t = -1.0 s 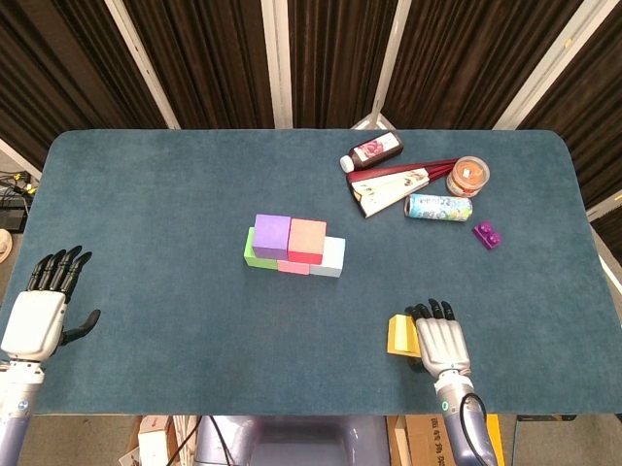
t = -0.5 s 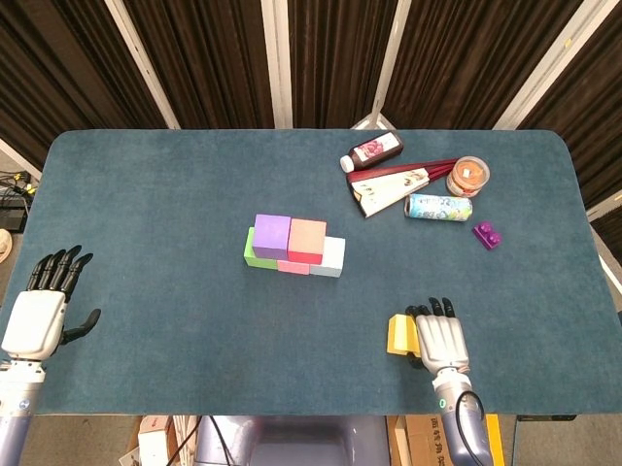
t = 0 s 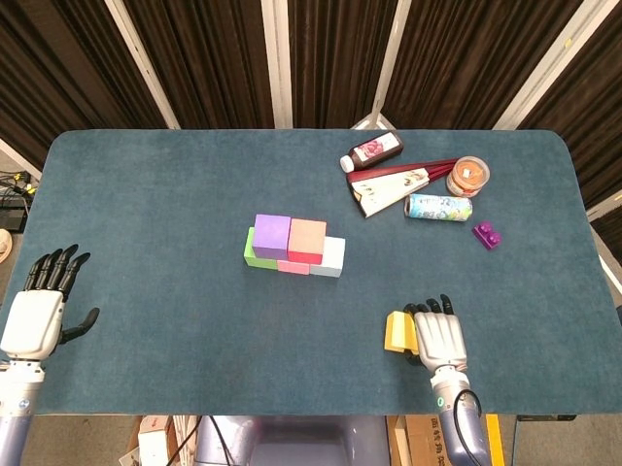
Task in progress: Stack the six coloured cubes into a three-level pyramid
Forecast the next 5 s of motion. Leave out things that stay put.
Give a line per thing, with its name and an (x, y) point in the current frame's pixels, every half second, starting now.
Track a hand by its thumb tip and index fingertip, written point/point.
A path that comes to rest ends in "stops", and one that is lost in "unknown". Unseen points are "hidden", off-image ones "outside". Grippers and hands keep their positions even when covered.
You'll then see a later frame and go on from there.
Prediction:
yellow cube: (403, 333) (424, 302) (423, 254) (367, 229) (331, 216) (313, 210) (295, 215) (286, 218) (282, 221) stops
left robot hand: (96, 310)/(88, 254) (90, 308)/(81, 253) (87, 305)/(79, 251) (88, 305)/(81, 251) (86, 305)/(79, 251) (83, 304)/(74, 249) (80, 302)/(70, 249) stops
right robot hand: (407, 352)/(406, 309) (429, 324)/(431, 278) (429, 277)/(429, 227) (372, 252)/(367, 198) (333, 239)/(327, 184) (313, 230)/(308, 177) (295, 235)/(289, 181) (286, 238)/(280, 184) (282, 241)/(276, 187) stops

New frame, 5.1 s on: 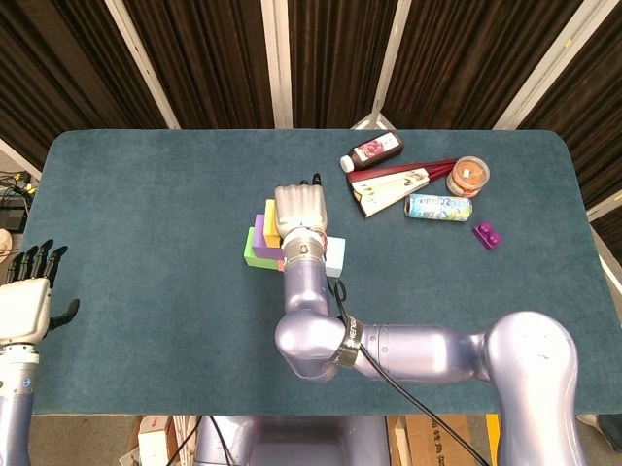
right robot hand: (285, 245)/(278, 190) (286, 245)/(279, 191) (286, 246)/(279, 191) (286, 246)/(280, 191) (284, 246)/(279, 187) (281, 246)/(276, 181) (289, 239)/(285, 169) (339, 240)/(340, 167) (382, 253)/(387, 181) (417, 270)/(425, 199) (444, 298)/(455, 230)

